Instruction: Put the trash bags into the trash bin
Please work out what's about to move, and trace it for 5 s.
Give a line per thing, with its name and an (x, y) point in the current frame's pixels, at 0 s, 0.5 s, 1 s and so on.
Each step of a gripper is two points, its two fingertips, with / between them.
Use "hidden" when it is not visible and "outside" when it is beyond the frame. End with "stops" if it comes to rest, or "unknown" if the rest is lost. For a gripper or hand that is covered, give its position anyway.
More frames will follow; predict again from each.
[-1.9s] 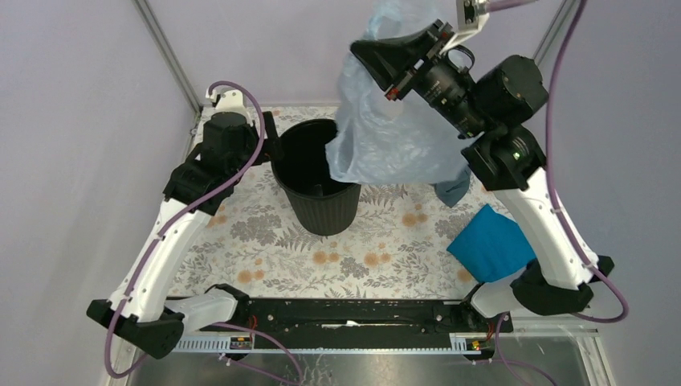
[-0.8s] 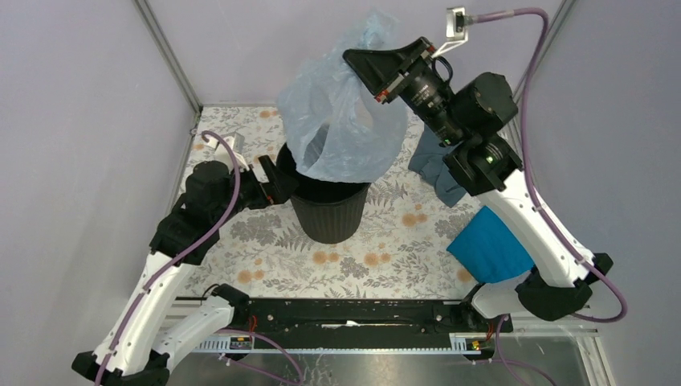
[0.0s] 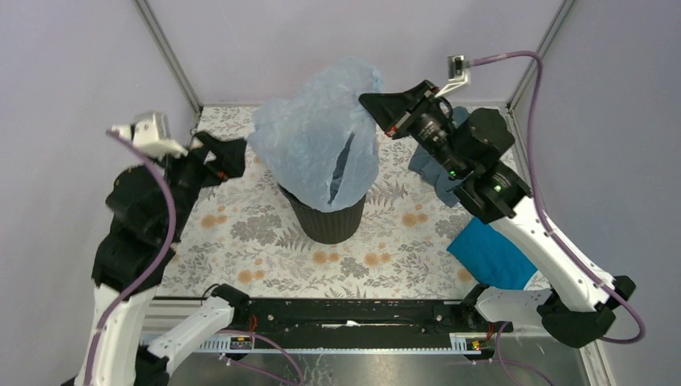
translucent light blue trash bag: (319, 135) (331, 136) (340, 160) (329, 167) (327, 169) (325, 176) (325, 173) (326, 162) (332, 164) (326, 169) (321, 173)
robot's left gripper: (212, 145)/(246, 137) (302, 152)/(320, 150) (303, 173)/(332, 174) (285, 111)/(316, 106) (330, 86)/(355, 83) (310, 153)/(319, 154) (286, 142)/(318, 142) (303, 168)/(326, 183) (322, 173)/(338, 177) (304, 179)/(336, 187) (249, 156)/(285, 154)
robot's right gripper: (361, 95)/(361, 95) (352, 115)/(352, 115) (341, 142)/(341, 142) (335, 160)/(335, 160) (323, 171)/(323, 171) (320, 170)/(320, 170) (336, 124)/(336, 124) (338, 109)/(338, 109) (332, 112)/(332, 112) (317, 133)/(317, 133) (325, 156)/(325, 156)

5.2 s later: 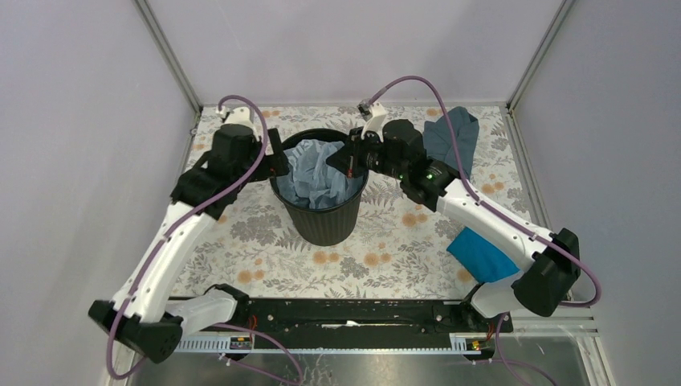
translucent light blue trash bag: (319, 174) (334, 182) (349, 191) (359, 195) (362, 192) (361, 192) (362, 192) (361, 194) stops
black ribbed trash bin: (320, 187) (334, 194) (350, 203) (360, 208) stops
robot's left gripper: (253, 165)/(287, 159) (312, 186)/(332, 180) (302, 160)/(327, 160) (324, 173)/(342, 179) (348, 174)/(356, 180) (353, 177)/(355, 178) (351, 178)/(352, 179) (338, 172)/(341, 174) (349, 185)/(360, 195) (359, 193)/(367, 195) (367, 190)/(368, 191)
robot's right gripper: (328, 160)/(328, 160) (343, 159)/(343, 159) (353, 156)/(353, 156) (338, 162)/(339, 162) (341, 156)/(341, 156) (348, 163)/(357, 162) (346, 165)/(355, 163) (364, 170)/(364, 170) (369, 172)/(369, 172) stops

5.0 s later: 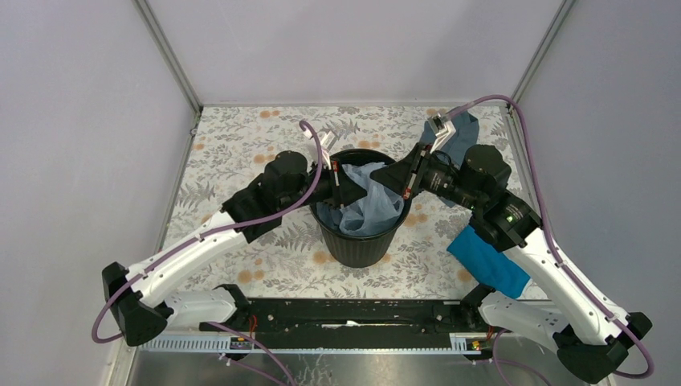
translucent light blue trash bag: (362, 198) (359, 197) (358, 201) (358, 201) (359, 200) (358, 200) (358, 200) (358, 200) (360, 197) (360, 189) (358, 185)
robot's left gripper: (366, 191)/(366, 191) (299, 186)/(299, 186) (282, 218)/(282, 218) (291, 242)/(291, 242) (296, 226)/(298, 225) (267, 228)/(296, 228) (269, 194)/(300, 202) (319, 181)/(349, 193) (329, 185)/(357, 204) (328, 171)/(331, 173) (328, 154)/(328, 154)
robot's right gripper: (372, 173)/(372, 173) (419, 192)/(419, 192) (443, 215)/(443, 215) (442, 234)/(442, 234) (417, 216)/(429, 215) (409, 205)/(435, 192) (392, 201)/(414, 184) (400, 169)/(402, 168) (401, 166)/(401, 166) (409, 162)/(409, 162) (401, 164)/(408, 163)

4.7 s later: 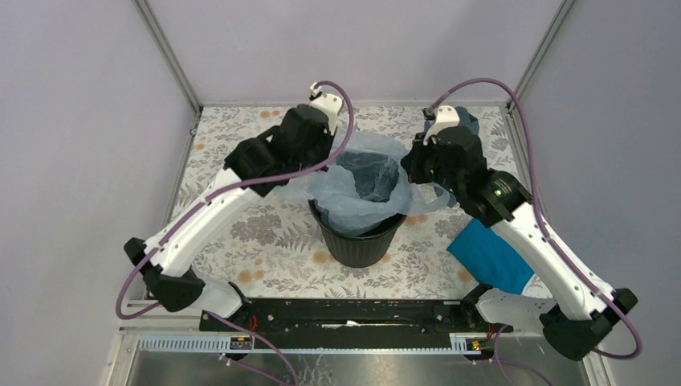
translucent light blue trash bag: (360, 183) (358, 186) (356, 183) (355, 183) (353, 184) (351, 185) (350, 187) (351, 192) stops
robot's left gripper: (325, 151)/(325, 151) (328, 155)/(328, 155) (327, 152)/(331, 153) (281, 158)/(313, 165) (287, 184)/(313, 189) (293, 200)/(293, 200) (280, 189)/(280, 189) (279, 194)/(279, 194) (285, 190)/(285, 190) (284, 190)/(284, 190) (287, 175)/(287, 175)
robot's right gripper: (404, 160)/(404, 160) (391, 168)/(416, 160) (394, 148)/(394, 148) (395, 147)/(395, 147) (395, 148)/(395, 148) (396, 147)/(396, 147) (391, 159)/(391, 159) (395, 197)/(405, 192) (362, 179)/(387, 150) (358, 155)/(365, 144) (366, 179)/(366, 179)

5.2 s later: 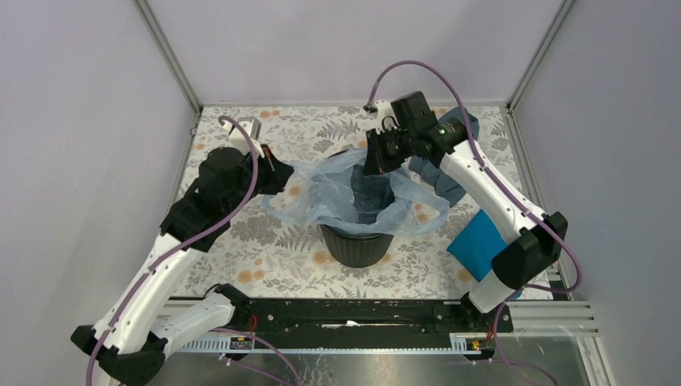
translucent light blue trash bag: (355, 193) (353, 196) (354, 190) (357, 188) (360, 192) (361, 195) (346, 189) (339, 179) (342, 179) (347, 189) (345, 193)
black ribbed trash bin: (360, 208) (361, 206) (361, 206) (361, 206) (360, 209) (361, 211) (346, 205) (341, 196) (343, 196) (345, 197) (347, 203)
robot's left gripper: (292, 167)/(292, 167) (290, 160)/(290, 160) (292, 153)/(292, 153) (304, 149)/(304, 149) (312, 175)/(312, 175) (315, 187)/(315, 187) (302, 194)/(302, 194) (298, 195)/(298, 195) (297, 196)/(297, 196) (297, 196)/(297, 196) (289, 204)/(298, 202)
robot's right gripper: (364, 173)/(365, 172) (375, 177)/(395, 166) (383, 156)/(383, 156) (395, 150)/(395, 150) (401, 158)/(407, 157) (416, 184)/(447, 183) (393, 193)/(394, 194) (385, 185)/(400, 183) (406, 175)/(410, 175) (412, 201)/(412, 201) (402, 203)/(406, 202)

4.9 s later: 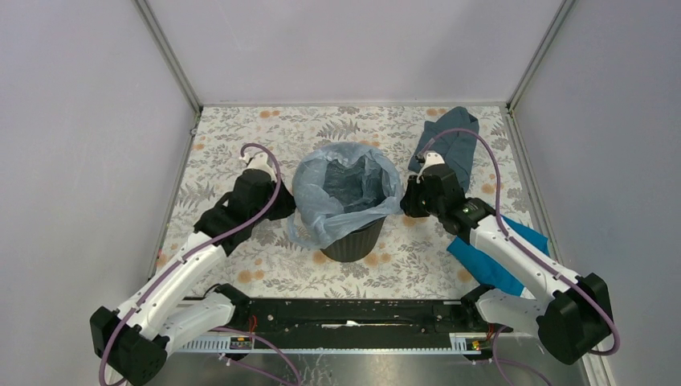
robot's left gripper: (294, 201)/(297, 201) (267, 211)/(297, 205) (290, 241)/(311, 236) (299, 244)/(306, 242) (304, 246)/(304, 246) (305, 247)/(305, 247) (304, 247)/(304, 247) (305, 246)/(305, 246) (306, 245)/(306, 245) (305, 245)/(306, 245) (300, 243)/(310, 239)
robot's right gripper: (401, 203)/(403, 203) (405, 192)/(435, 191) (395, 215)/(415, 202) (388, 218)/(400, 205) (387, 213)/(396, 199) (390, 225)/(390, 224) (382, 234)/(387, 232) (407, 162)/(434, 156) (336, 181)/(354, 172) (339, 155)/(357, 151) (320, 208)/(345, 196)

